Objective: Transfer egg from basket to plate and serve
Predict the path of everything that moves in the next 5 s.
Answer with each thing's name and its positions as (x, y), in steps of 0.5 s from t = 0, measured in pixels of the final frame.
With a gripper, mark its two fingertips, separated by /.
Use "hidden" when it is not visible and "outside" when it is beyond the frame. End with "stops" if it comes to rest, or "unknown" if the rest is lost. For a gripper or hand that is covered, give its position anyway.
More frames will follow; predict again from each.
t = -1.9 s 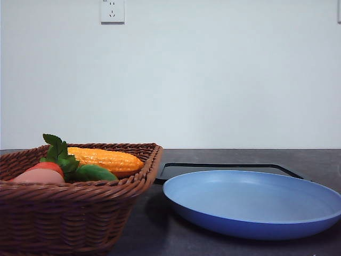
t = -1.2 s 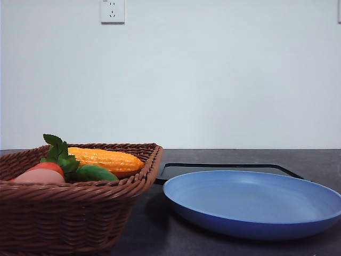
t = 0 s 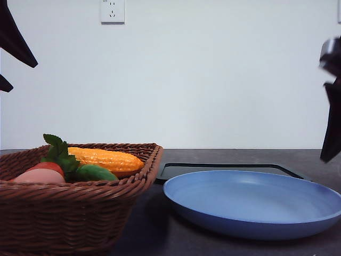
blue plate: (253, 204) (253, 204) (259, 192) (283, 145) (297, 123) (303, 115) (303, 115) (298, 114) (258, 117) (238, 119) (233, 121)
brown egg: (38, 185) (38, 185) (38, 185) (38, 185) (38, 185) (38, 185) (36, 186) (40, 177) (135, 71) (188, 37) (205, 73)
robot's left gripper: (22, 84)/(37, 68) (21, 85)/(37, 68) (21, 85)/(37, 68) (33, 86)/(53, 61) (41, 143)/(67, 135) (51, 189)/(78, 187) (55, 196)/(74, 195) (54, 197)/(66, 197) (134, 66)/(144, 59) (213, 44)/(226, 33) (231, 106)/(246, 100)
robot's right gripper: (322, 143)/(339, 152) (304, 190)/(321, 198) (305, 203)/(305, 203) (327, 156)/(327, 156) outside outside outside outside (332, 101)/(332, 101) (284, 117)/(284, 117) (282, 119)/(282, 119)

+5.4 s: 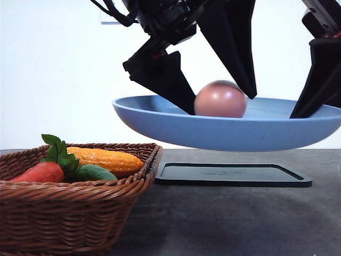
blue plate: (229, 123) (237, 129) (235, 134) (230, 150) (227, 166) stops
brown egg: (220, 104) (230, 115) (227, 129) (222, 147) (218, 162) (216, 162) (213, 162) (211, 162) (215, 162) (218, 162) (218, 162)
robot's left gripper: (222, 110)/(260, 94) (190, 2)/outside outside outside outside outside outside (44, 49)/(44, 49) (42, 62)/(42, 62) (42, 63)/(42, 63) outside
robot's right gripper: (283, 120)/(283, 120) (291, 127)/(291, 127) (277, 130)/(277, 130) (263, 162)/(263, 162) (258, 163)/(270, 172) (285, 133)/(289, 135) (281, 75)/(281, 75) (278, 28)/(278, 28) (283, 76)/(283, 76) (280, 69)/(280, 69) (280, 68)/(280, 68)

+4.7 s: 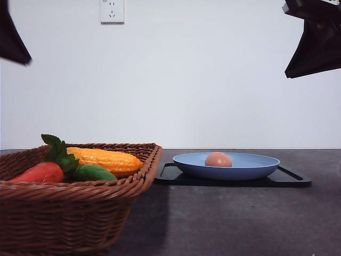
robot's left gripper: (32, 55)/(32, 55) outside outside outside stops
robot's right gripper: (280, 69)/(280, 69) (280, 68)/(280, 68) (280, 68)/(280, 68) (280, 68)/(280, 68) (280, 68)/(280, 68) (305, 32)/(305, 32) outside outside outside stops

